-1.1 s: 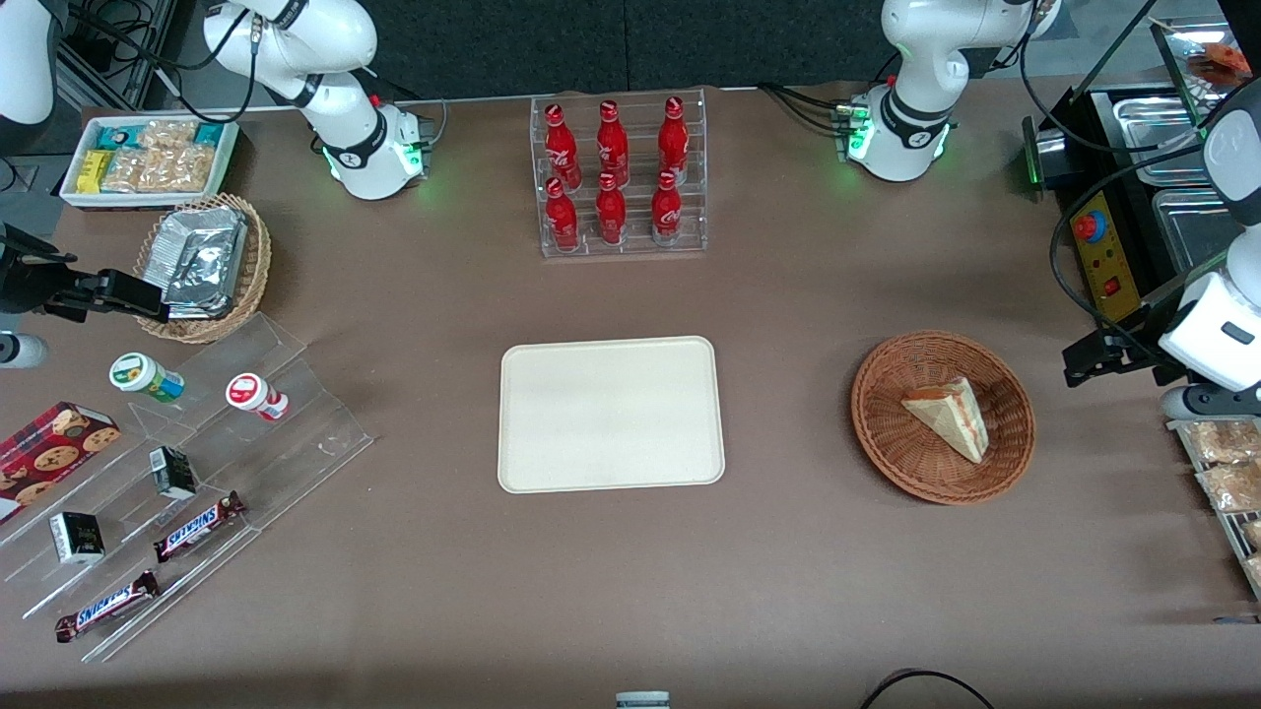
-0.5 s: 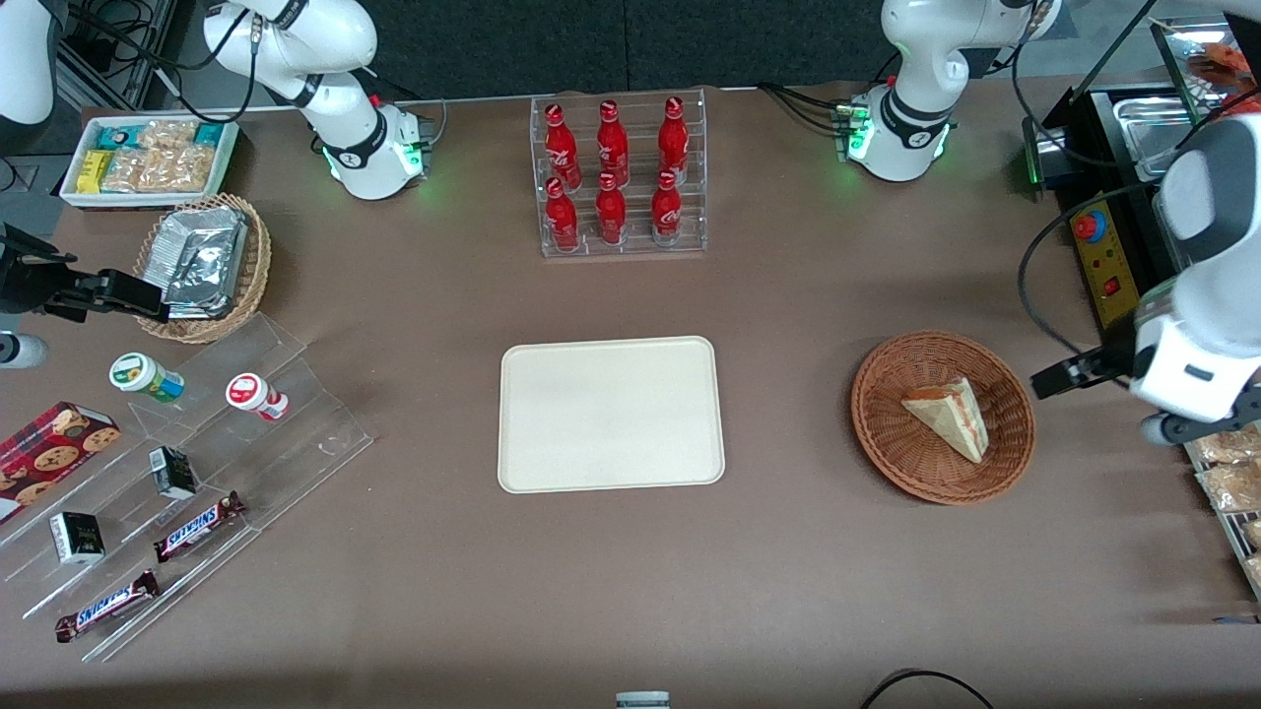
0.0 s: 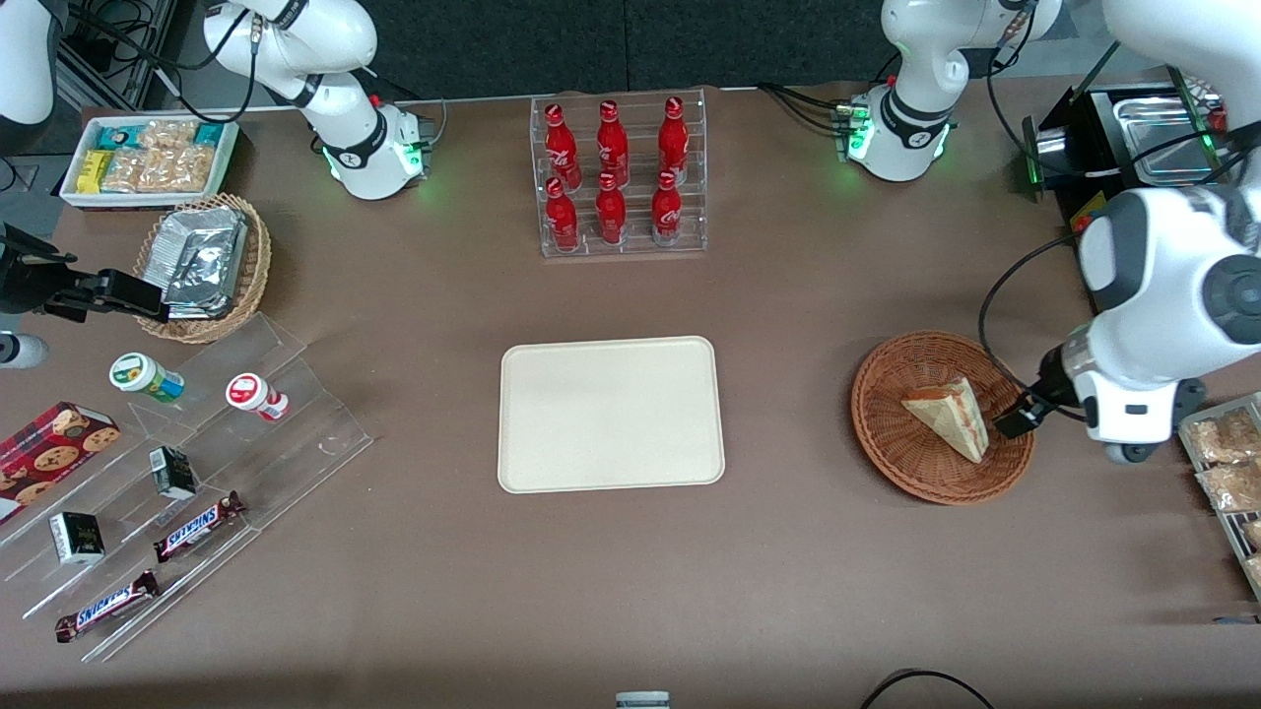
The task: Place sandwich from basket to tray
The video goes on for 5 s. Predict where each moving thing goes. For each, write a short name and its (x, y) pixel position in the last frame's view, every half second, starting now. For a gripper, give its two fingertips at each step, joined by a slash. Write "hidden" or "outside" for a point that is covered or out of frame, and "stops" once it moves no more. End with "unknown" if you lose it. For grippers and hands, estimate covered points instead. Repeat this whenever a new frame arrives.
triangular sandwich: (950, 416) (950, 416) (950, 416) (950, 416) (938, 416) (915, 416) (892, 416) (812, 416) (721, 409) (686, 406) (664, 404)
gripper: (1000, 423)/(1041, 380) (967, 440)/(995, 396) (948, 431)/(974, 389) (947, 422)/(964, 394) (946, 413)/(951, 405) (958, 403)/(963, 395) (905, 399)/(912, 393) (792, 404)/(800, 400) (716, 386)/(724, 385) (668, 387)/(676, 387) (644, 385)/(652, 384)

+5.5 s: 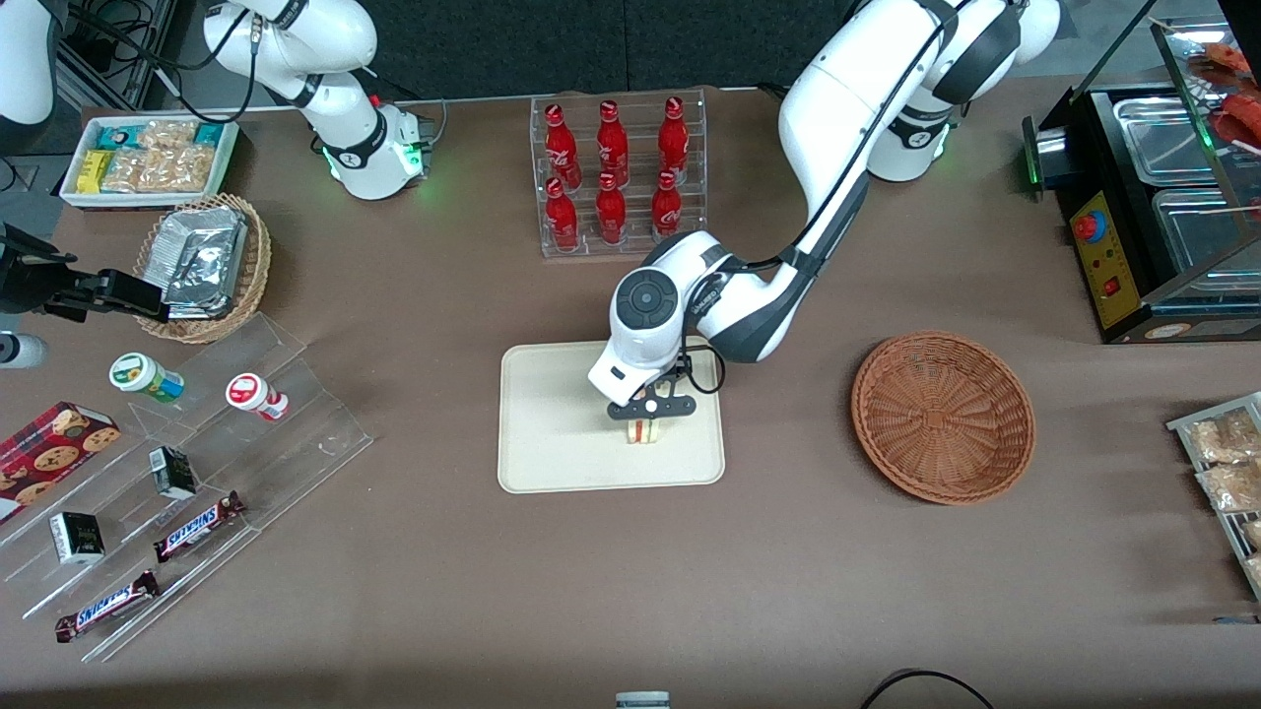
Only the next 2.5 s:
gripper: (638, 386)/(656, 384) (620, 393)/(674, 386) (684, 392)/(747, 373) (817, 353)/(887, 325) (975, 306)/(1055, 286) (1035, 277)/(1114, 264)

